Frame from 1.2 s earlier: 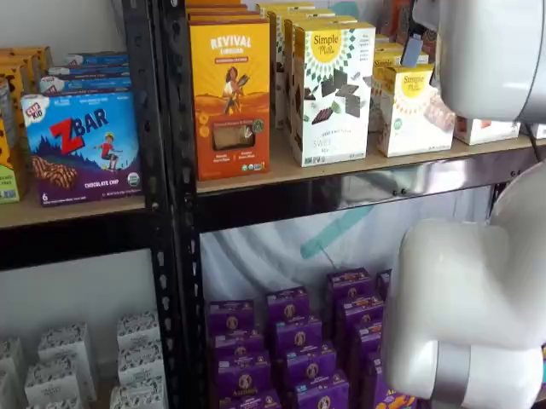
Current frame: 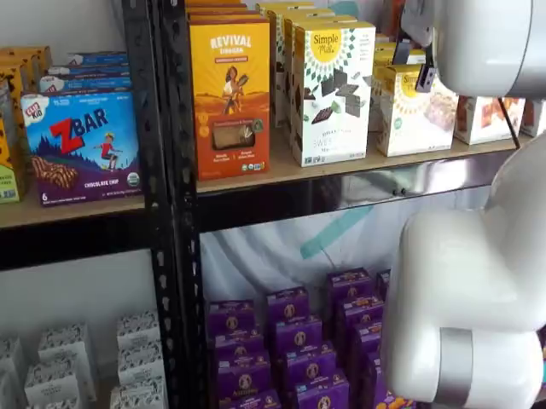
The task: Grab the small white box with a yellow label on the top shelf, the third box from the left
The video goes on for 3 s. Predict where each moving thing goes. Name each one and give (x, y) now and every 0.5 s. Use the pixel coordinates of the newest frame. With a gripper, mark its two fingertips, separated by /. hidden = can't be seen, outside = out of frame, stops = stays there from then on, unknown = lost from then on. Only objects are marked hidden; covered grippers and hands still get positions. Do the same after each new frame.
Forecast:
small white box with yellow label: (415, 111) (415, 111) (415, 111) (418, 111) (420, 111) (427, 112) (437, 112)
robot gripper: (398, 66)/(422, 92) (399, 75)/(420, 102) (400, 80)/(417, 107) (403, 85)/(414, 107) (406, 88)/(413, 106) (414, 88)/(420, 105) (425, 88)/(432, 105)

